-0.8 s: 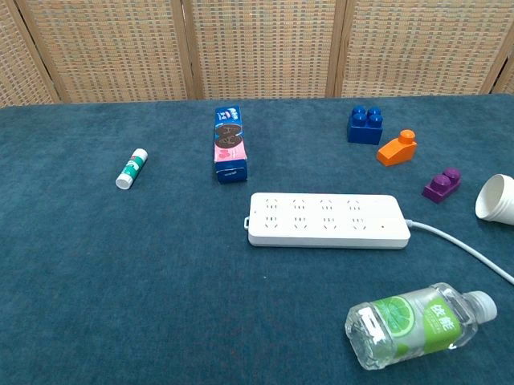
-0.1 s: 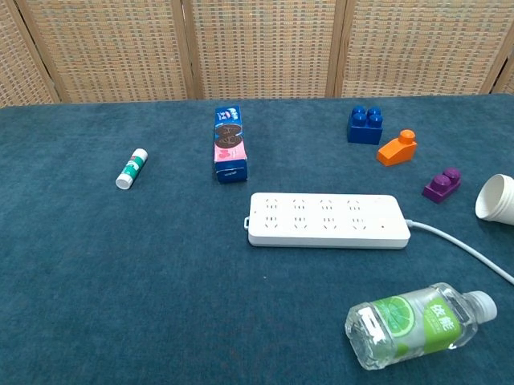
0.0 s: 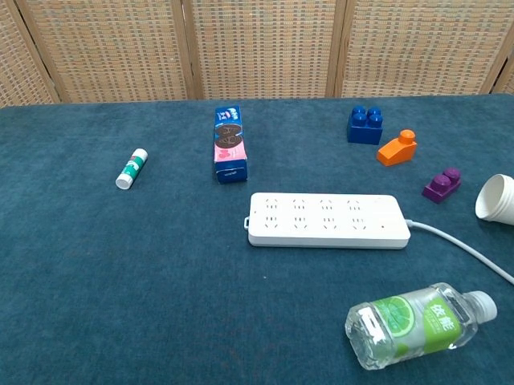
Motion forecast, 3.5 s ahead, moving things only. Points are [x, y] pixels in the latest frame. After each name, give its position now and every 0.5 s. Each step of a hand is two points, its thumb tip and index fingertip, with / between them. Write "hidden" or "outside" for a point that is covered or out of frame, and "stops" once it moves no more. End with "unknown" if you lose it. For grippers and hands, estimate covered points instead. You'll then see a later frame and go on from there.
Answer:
five-fingered robot hand: outside [412, 157]/[372, 163] [408, 182]/[374, 188] [406, 199]/[376, 206] [408, 203]/[379, 212] [407, 199]/[379, 209] [423, 170]/[392, 158] [491, 141]/[455, 46]

